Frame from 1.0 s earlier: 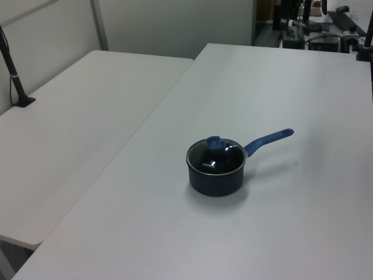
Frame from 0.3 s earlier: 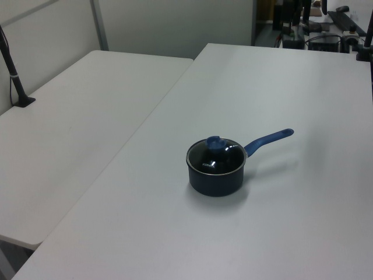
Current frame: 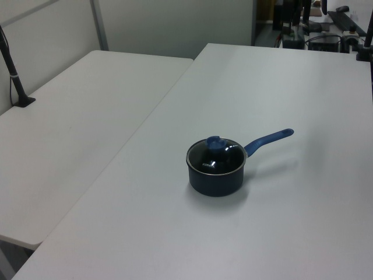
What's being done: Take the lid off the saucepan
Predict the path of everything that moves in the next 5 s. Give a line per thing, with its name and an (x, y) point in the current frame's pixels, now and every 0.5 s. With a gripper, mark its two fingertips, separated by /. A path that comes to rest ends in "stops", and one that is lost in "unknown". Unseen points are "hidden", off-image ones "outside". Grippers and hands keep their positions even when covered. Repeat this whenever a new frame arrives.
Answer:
glass lid with blue knob: (216, 155) (216, 155) (216, 155) (216, 155) (216, 155) (216, 154) (214, 147) (225, 120) (246, 96) (272, 101) (280, 107)
gripper: (296, 24)/(287, 34) (281, 39)/(277, 51) (238, 90)/(221, 100) (225, 126)/(206, 138) (225, 137)/(206, 151) (225, 146)/(208, 159) (219, 145)/(208, 152) (228, 117)/(216, 125) (250, 88)/(243, 96) (276, 96)/(273, 104) (285, 104)/(284, 111)

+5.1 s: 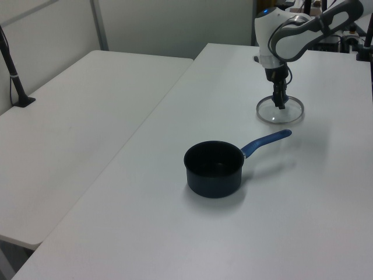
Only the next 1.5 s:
gripper: (285, 104)/(284, 111) (284, 97)/(279, 110) (276, 55)/(265, 67) (290, 36)/(275, 45)

